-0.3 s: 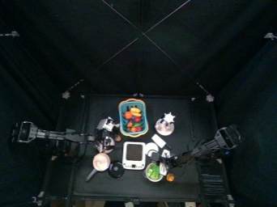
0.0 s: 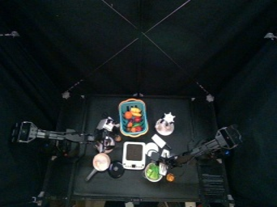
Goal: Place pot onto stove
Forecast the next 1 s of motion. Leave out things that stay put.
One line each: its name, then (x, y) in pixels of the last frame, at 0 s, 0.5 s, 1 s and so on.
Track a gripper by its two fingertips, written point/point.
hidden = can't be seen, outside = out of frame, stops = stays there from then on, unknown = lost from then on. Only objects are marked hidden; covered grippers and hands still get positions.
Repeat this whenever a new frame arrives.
pot with green vegetables: (153, 172) (140, 157) (134, 154)
robot's right gripper: (152, 163)/(152, 161) (141, 147)/(141, 146) (136, 145)/(136, 144)

